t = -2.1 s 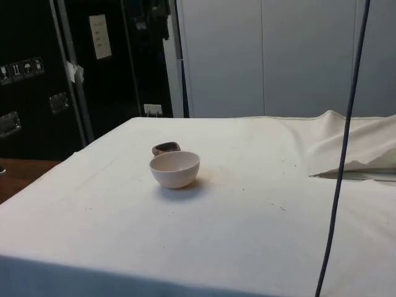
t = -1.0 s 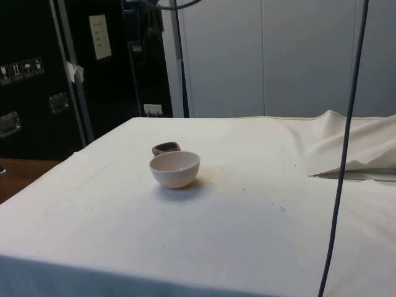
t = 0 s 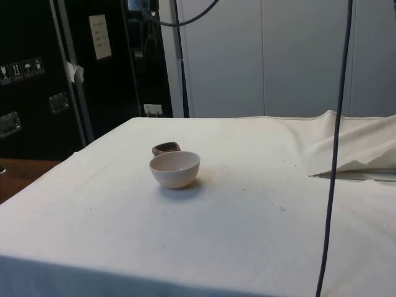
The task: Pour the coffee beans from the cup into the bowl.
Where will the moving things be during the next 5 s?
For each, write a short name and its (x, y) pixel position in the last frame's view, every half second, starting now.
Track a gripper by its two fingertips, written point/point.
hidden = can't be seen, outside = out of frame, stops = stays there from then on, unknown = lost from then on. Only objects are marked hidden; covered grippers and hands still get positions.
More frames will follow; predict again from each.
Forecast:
black two-finger gripper: (142, 78)/(140, 72) (148, 87)/(145, 81) (152, 99)/(148, 92) (156, 110)/(151, 102) (160, 122)/(154, 113) (166, 135)/(158, 123) (166, 145)/(157, 133) (166, 148)/(156, 137) (171, 149)/(159, 138) (170, 148)/(157, 137) (170, 151)/(157, 140)

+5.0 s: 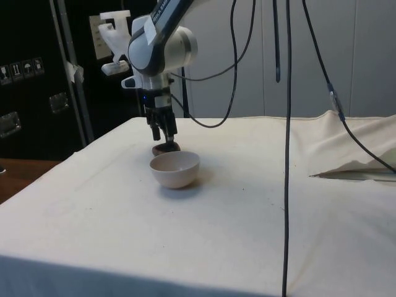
small brown cup: (166, 150) (166, 150) (166, 150) (168, 140) (170, 131) (172, 126) (173, 122) (175, 118) (179, 115) stops
black two-finger gripper: (170, 151)/(157, 140) (171, 151)/(157, 140) (165, 148)/(161, 145) (166, 138)/(163, 136) (166, 129)/(164, 126) (168, 124)/(165, 122) (169, 120)/(166, 117) (171, 116)/(169, 113) (176, 113)/(173, 110) (180, 111)/(178, 108) (181, 110)/(180, 107)

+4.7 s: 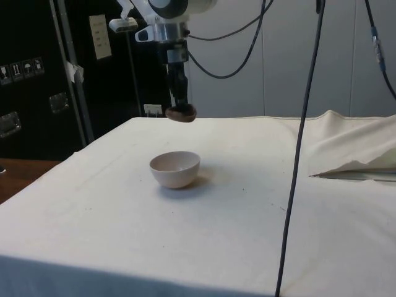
black two-finger gripper: (182, 110)/(180, 108) (180, 110)/(179, 107) (179, 108)/(178, 106) (180, 108)/(180, 106) (186, 108)/(187, 105) (189, 108)/(190, 105) (189, 108)/(190, 106) (188, 109)/(189, 106) (187, 110)/(187, 108) (185, 112)/(185, 109) (182, 113)/(183, 109)

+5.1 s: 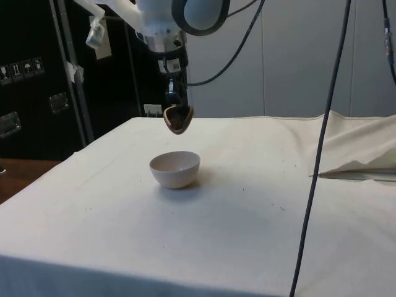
small brown cup: (178, 119) (176, 122) (176, 125) (176, 126) (173, 123) (172, 118) (171, 114) (171, 110) (170, 111) (172, 107) (172, 108)
black two-finger gripper: (182, 113)/(183, 110) (180, 116)/(181, 112) (179, 117)/(181, 113) (178, 117)/(180, 113) (175, 115)/(177, 111) (173, 110)/(174, 106) (172, 105)/(173, 101) (171, 101)/(173, 97) (171, 101)/(172, 98) (172, 97)/(173, 94) (172, 98)/(173, 94)

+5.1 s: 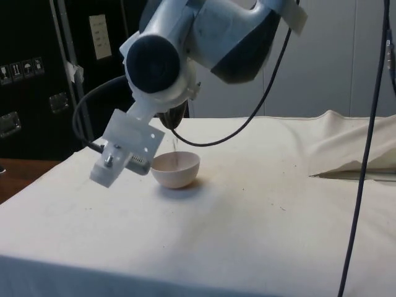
small brown cup: (171, 109) (167, 105) (168, 107) (171, 112) (174, 118) (176, 120) (178, 122) (177, 121) (174, 113) (169, 97) (164, 82)
black two-finger gripper: (172, 98)/(173, 95) (169, 95)/(171, 91) (170, 97)/(172, 93) (174, 102)/(175, 98) (177, 107)/(178, 103) (178, 109)/(179, 105) (180, 111)/(181, 107) (179, 110)/(180, 106) (176, 102)/(178, 99) (172, 87)/(173, 84) (167, 72)/(169, 69)

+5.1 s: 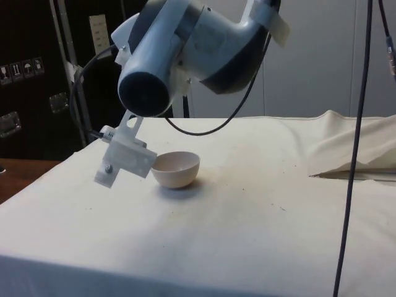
small brown cup: (163, 79) (162, 72) (162, 73) (166, 77) (169, 82) (170, 87) (172, 89) (173, 92) (176, 94) (180, 96) (184, 99)
black two-finger gripper: (166, 69)/(168, 66) (165, 62)/(167, 59) (165, 63)/(167, 60) (169, 67)/(171, 64) (171, 73)/(173, 69) (173, 78)/(174, 74) (174, 80)/(176, 77) (176, 83)/(178, 79) (178, 86)/(180, 82) (182, 88)/(184, 85) (187, 91)/(188, 87)

